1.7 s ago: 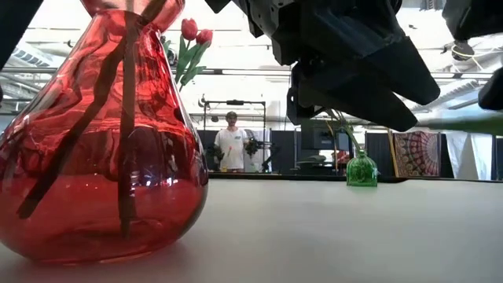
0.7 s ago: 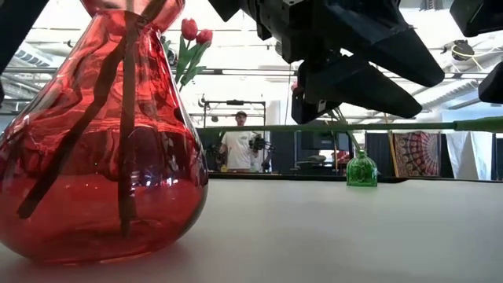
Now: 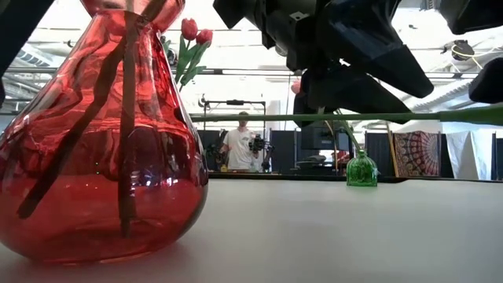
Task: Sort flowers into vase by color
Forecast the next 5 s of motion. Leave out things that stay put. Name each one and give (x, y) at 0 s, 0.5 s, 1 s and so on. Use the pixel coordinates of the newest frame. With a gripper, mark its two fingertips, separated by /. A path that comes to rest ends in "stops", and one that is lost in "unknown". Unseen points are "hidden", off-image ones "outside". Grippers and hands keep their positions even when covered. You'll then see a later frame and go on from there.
tulip with long green stem: (401, 117) (398, 109) (395, 101) (392, 93) (384, 87) (377, 82) (358, 49) (331, 35) (309, 17) hidden hidden
robot's left gripper: (405, 98)/(422, 71) (405, 97)/(422, 70) (407, 95)/(420, 73) (412, 85)/(413, 83) (409, 87)/(410, 85) (392, 76)/(393, 74) (380, 36)/(381, 35) (339, 36)/(340, 35) (320, 19)/(321, 18) outside outside

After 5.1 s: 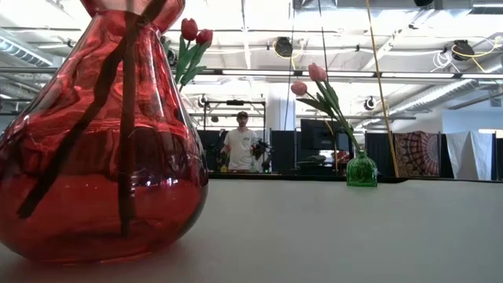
robot's right gripper: outside outside outside outside outside outside outside outside outside outside/(360, 1) outside/(367, 19)

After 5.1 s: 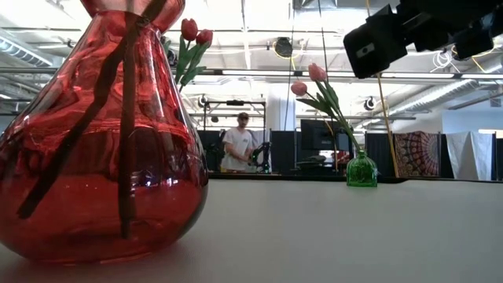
robot's right gripper: outside/(367, 20) outside/(367, 22) outside/(368, 22) (405, 2)/(369, 27) (407, 5)/(371, 31) (414, 1)/(377, 27) (415, 1)/(377, 27) (416, 2)/(378, 27) (417, 1)/(379, 27) outside/(381, 21) outside/(383, 20)

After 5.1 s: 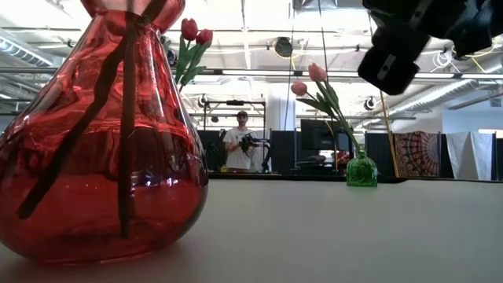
robot's right gripper: outside/(376, 13) outside outside outside outside outside outside outside outside outside outside

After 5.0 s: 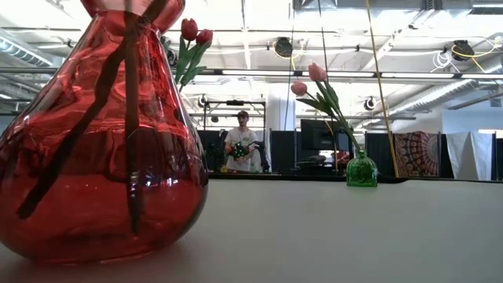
tulip with long green stem: hidden hidden hidden hidden hidden hidden (145, 13) (126, 33) (102, 59) (93, 74) (94, 82)

